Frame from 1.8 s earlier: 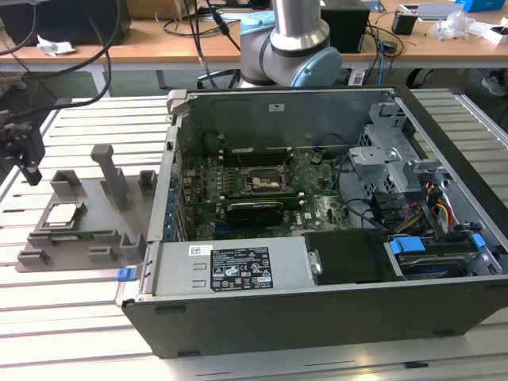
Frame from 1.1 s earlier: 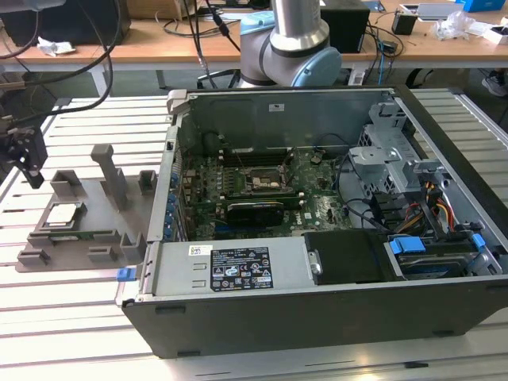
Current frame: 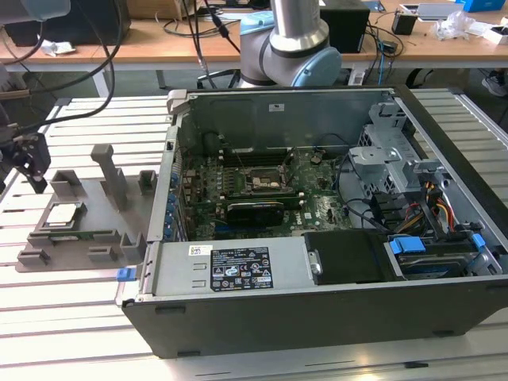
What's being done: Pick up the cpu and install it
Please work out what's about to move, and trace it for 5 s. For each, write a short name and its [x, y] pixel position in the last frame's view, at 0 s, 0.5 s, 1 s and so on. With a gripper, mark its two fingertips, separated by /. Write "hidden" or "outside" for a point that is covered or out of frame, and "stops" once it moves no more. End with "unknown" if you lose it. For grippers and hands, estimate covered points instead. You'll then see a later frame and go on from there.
gripper: [33, 197]/outside [34, 200]/outside [43, 210]/[5, 211] [51, 212]/[14, 213] [56, 216]/[20, 217] [61, 219]/[25, 220] [64, 221]/[29, 223] [67, 221]/[33, 223] [70, 222]/[36, 225] stops

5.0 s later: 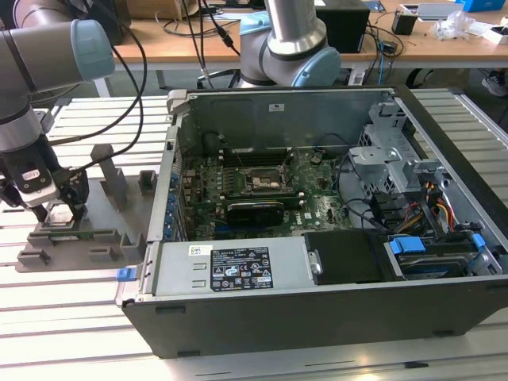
silver square CPU chip: [62, 214] [62, 214] [62, 214] [62, 214] [62, 214] [61, 213] [56, 204] [50, 196] [45, 187] [41, 182] [38, 178]
gripper: [72, 224]/[38, 226] [73, 221]/[39, 224] [73, 222]/[40, 224] [73, 222]/[40, 224] [70, 223]/[43, 224] [70, 223]/[43, 224] [62, 210]/[33, 211] [57, 203]/[28, 204] [54, 196]/[25, 198] [51, 191]/[21, 192] [48, 186]/[17, 187]

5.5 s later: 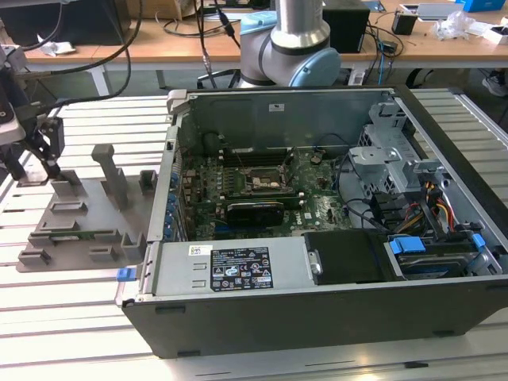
silver square CPU chip: [36, 175] [32, 171] [29, 166] [25, 159] [22, 154] [19, 150] [16, 144] [12, 139] [9, 136] [7, 131] [4, 126]
gripper: [46, 183]/[15, 184] [43, 179]/[12, 180] [40, 174]/[8, 175] [37, 169]/[4, 170] [33, 163]/[0, 164] [31, 159]/outside [27, 153]/outside [24, 149]/outside [22, 145]/outside [20, 141]/outside [16, 136]/outside

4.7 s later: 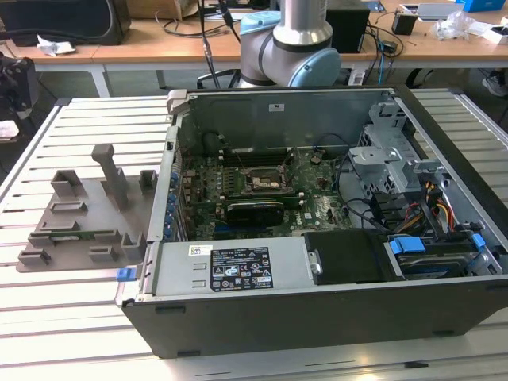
silver square CPU chip: [6, 129] [3, 124] [3, 121] [10, 119] [16, 118] [22, 116] [34, 115] [54, 114] [74, 113] [94, 113] [112, 112]
gripper: [18, 139]/outside [14, 132]/outside [10, 126]/outside [10, 126]/outside [15, 125]/outside [30, 125]/outside [46, 124]/[10, 125] [65, 124]/[29, 124] [84, 123]/[49, 123] [105, 122]/[70, 123] [129, 121]/[94, 122]

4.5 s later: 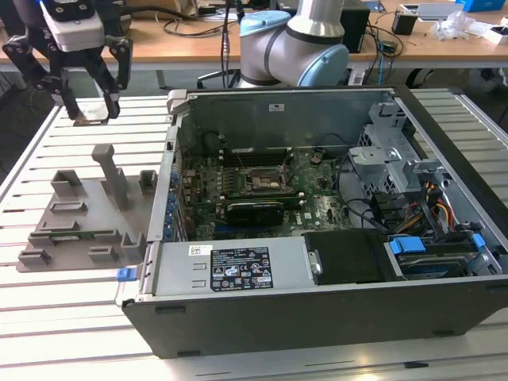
silver square CPU chip: [94, 113] [112, 112] [130, 111] [146, 110] [172, 110] [192, 112] [208, 115] [214, 119] [221, 124] [226, 128] [228, 133]
gripper: [105, 122]/[70, 123] [129, 121]/[94, 122] [146, 121]/[112, 121] [164, 120]/[130, 120] [192, 119]/[159, 119] [206, 119]/[173, 119] [223, 123]/[191, 123] [235, 128]/[203, 128] [239, 132]/[208, 132] [241, 136]/[211, 136] [243, 142]/[213, 142]

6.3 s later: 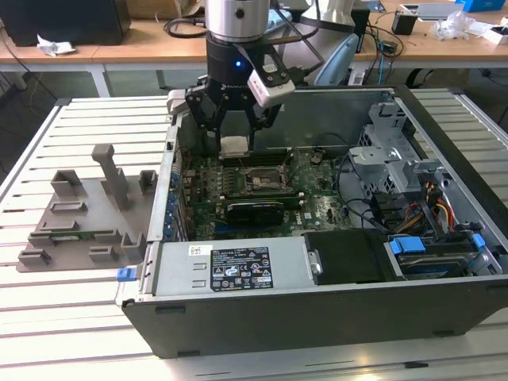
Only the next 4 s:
silver square CPU chip: [234, 146] [239, 146] [244, 146] [249, 146] [251, 148] [252, 150] [255, 151] [258, 152] [261, 153]
gripper: [248, 153]/[220, 154] [256, 152]/[229, 152] [260, 152]/[233, 152] [263, 153]/[236, 153] [263, 155]/[237, 155] [264, 157]/[238, 158] [268, 158]/[242, 159] [272, 159]/[247, 160] [273, 159]/[248, 159]

